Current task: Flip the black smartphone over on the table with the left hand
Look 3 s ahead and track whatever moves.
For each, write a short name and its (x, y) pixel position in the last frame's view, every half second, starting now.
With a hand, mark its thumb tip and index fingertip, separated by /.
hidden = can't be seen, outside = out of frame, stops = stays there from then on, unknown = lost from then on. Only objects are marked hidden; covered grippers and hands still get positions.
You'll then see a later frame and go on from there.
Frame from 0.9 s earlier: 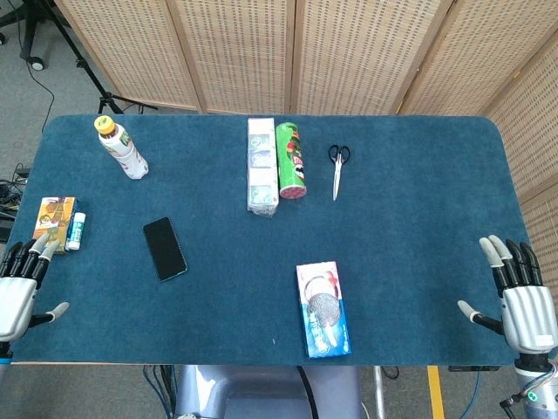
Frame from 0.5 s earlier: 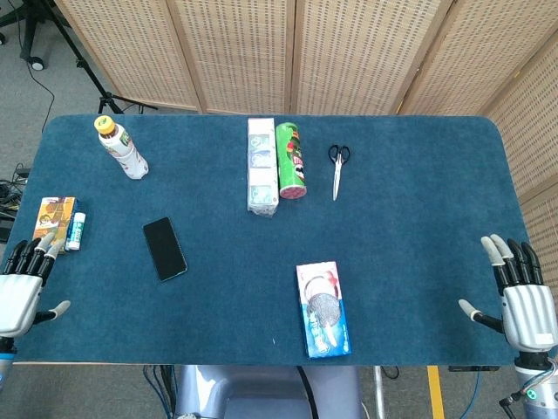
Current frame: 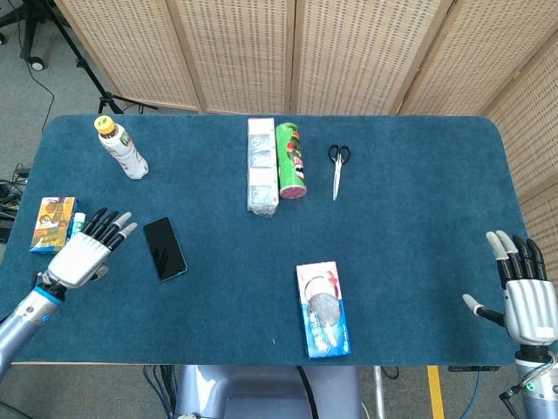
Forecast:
black smartphone with light blue back: (165, 249) (165, 249) (165, 249) (166, 247) (170, 240) (181, 233) (202, 227)
left robot hand: (106, 269)/(136, 225) (152, 263)/(184, 231) (153, 261)/(182, 240) (154, 259)/(182, 244) (160, 252)/(185, 240) (174, 244)/(196, 232) (188, 237)/(222, 206)

